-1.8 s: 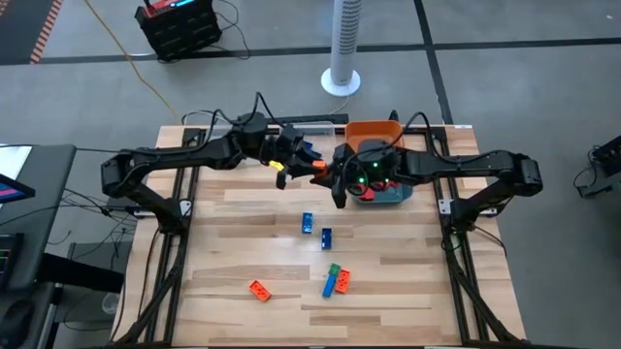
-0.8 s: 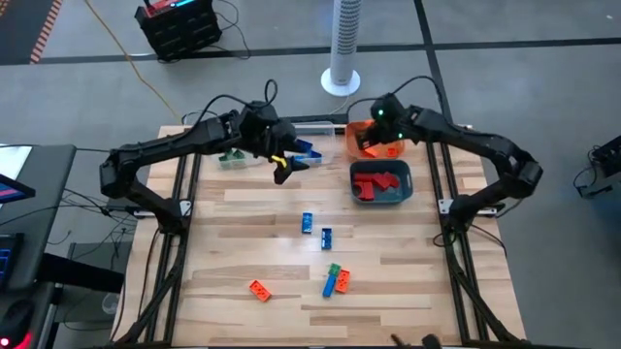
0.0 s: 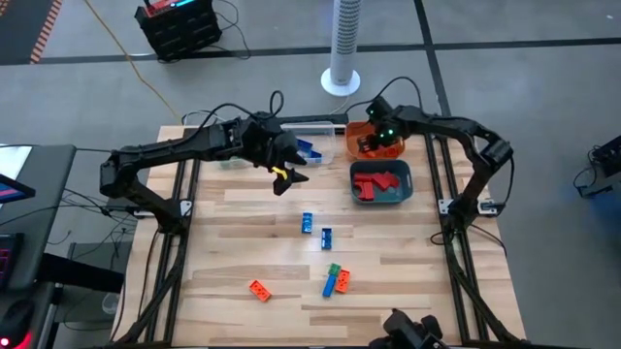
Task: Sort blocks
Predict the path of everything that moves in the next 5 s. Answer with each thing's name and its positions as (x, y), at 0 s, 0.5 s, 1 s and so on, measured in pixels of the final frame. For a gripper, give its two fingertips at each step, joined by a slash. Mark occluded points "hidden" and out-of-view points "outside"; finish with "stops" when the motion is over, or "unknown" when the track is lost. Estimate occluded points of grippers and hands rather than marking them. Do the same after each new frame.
blue brick: (307, 223) (307, 223) (307, 223) (303, 224) (300, 225) (296, 226) (294, 226) hidden (289, 220) (289, 220) hidden
robot's left gripper: (306, 165)/(308, 180) (284, 185)/(285, 199) (290, 206)/(298, 218) (301, 206)/(314, 213) (305, 218)/(318, 224) (296, 214)/(308, 222) (284, 222)/(298, 228) (290, 225)/(304, 230) (280, 212)/(295, 219) (282, 215)/(297, 220) (285, 222)/(298, 227)
robot's right gripper: (370, 147)/(380, 144) (362, 145)/(373, 139) (349, 183)/(358, 174) (361, 198)/(369, 186) stops

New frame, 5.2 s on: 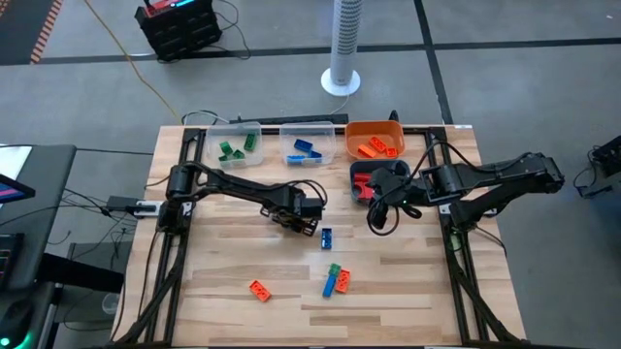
robot's left gripper: (288, 221)/(295, 225) (292, 197)/(298, 201) (300, 152)/(305, 156) (294, 151)/(299, 155) (296, 139)/(305, 149) (288, 136)/(294, 150) (264, 144)/(271, 158) (262, 143)/(269, 158) (263, 143)/(269, 158) (263, 143)/(268, 158) (258, 147)/(263, 163)
robot's right gripper: (359, 200)/(365, 186) (357, 195)/(364, 182) (348, 183)/(358, 173) (340, 173)/(351, 165) (337, 192)/(344, 182) (333, 236)/(337, 223) (324, 234)/(335, 227) (322, 238)/(335, 233) (324, 242)/(337, 236) (329, 235)/(339, 226) (318, 226)/(326, 216)

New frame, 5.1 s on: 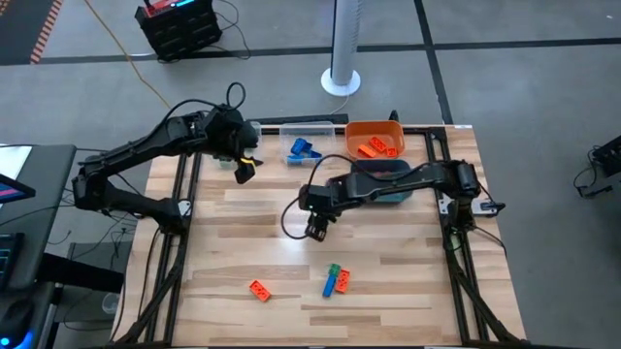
robot's left gripper: (257, 147)/(263, 163) (254, 151)/(261, 165) (254, 155)/(264, 165) (254, 158)/(265, 167) (254, 158)/(264, 167) (253, 157)/(264, 167) (244, 157)/(254, 169) (246, 188)/(253, 202) (250, 199)/(254, 214) (241, 245)/(235, 262) (261, 277)/(254, 294)
robot's right gripper: (312, 222)/(318, 210) (321, 201)/(312, 190) (333, 198)/(323, 188) (331, 200)/(322, 191) (330, 203)/(321, 194) (325, 205)/(322, 200) (298, 168)/(298, 162) (314, 143)/(319, 136) (309, 162)/(315, 150) (314, 204)/(318, 189) (321, 213)/(325, 196)

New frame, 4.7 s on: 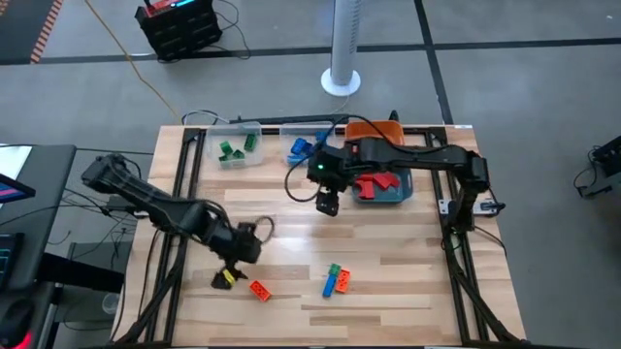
orange brick: (259, 290) (259, 290) (259, 290) hidden hidden hidden hidden hidden (357, 122) (362, 118) (370, 116)
robot's left gripper: (253, 260)/(246, 278) (259, 279)/(253, 297) (259, 281)/(252, 298) (262, 280)/(255, 296) (261, 271)/(258, 280) (300, 205)/(299, 214) (349, 169)/(349, 179) (357, 143)/(357, 153) (355, 129)/(354, 137) (349, 118)/(349, 129) (318, 113)/(321, 128)
robot's right gripper: (317, 203)/(321, 187) (324, 222)/(327, 205) (330, 228)/(332, 209) (330, 228)/(332, 209) (346, 219)/(347, 199) (362, 183)/(366, 165) (356, 162)/(361, 142) (342, 142)/(350, 123) (337, 128)/(345, 113) (341, 119)/(346, 111) (367, 115)/(375, 110)

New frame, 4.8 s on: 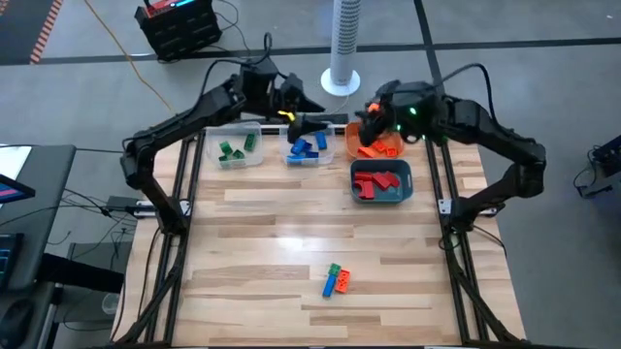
orange brick: (372, 111) (368, 124) (363, 136) (360, 144) stops
robot's left gripper: (326, 112)/(329, 127) (314, 132)/(316, 147) (295, 144)/(298, 161) (262, 148)/(269, 163) (267, 159)/(273, 174) (279, 193)/(283, 209) (280, 210)/(289, 224) (281, 238)/(291, 251) (316, 272)/(328, 285) (327, 278)/(340, 293) (323, 281)/(336, 296)
robot's right gripper: (356, 112)/(363, 107) (358, 122)/(365, 117) (353, 142)/(359, 138) (353, 139)/(361, 134) (348, 139)/(356, 132) (339, 187)/(339, 175) (346, 239)/(340, 227) (364, 267)/(356, 254) (366, 211)/(368, 198) (371, 201)/(374, 188) (371, 197)/(375, 184)

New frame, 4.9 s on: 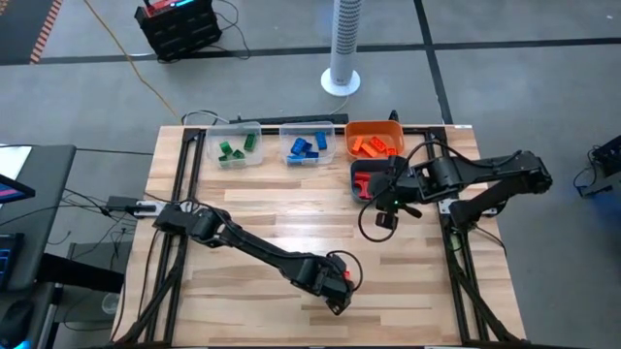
robot's left gripper: (324, 279)/(337, 294) (320, 280)/(330, 292) (319, 281)/(324, 289) (317, 251)/(320, 257) (318, 197)/(320, 202) (306, 150)/(309, 155) (295, 134)/(299, 140) (299, 133)/(303, 144) (308, 148)/(311, 160) (313, 179)/(317, 192) (270, 176)/(280, 186)
robot's right gripper: (371, 199)/(374, 186) (372, 195)/(375, 182) (372, 196)/(375, 183) (377, 190)/(381, 178) (390, 193)/(395, 182) (388, 192)/(395, 182) (369, 190)/(377, 181) (367, 199)/(373, 188) (354, 232)/(357, 221) (353, 247)/(356, 234) (337, 259)/(343, 244)

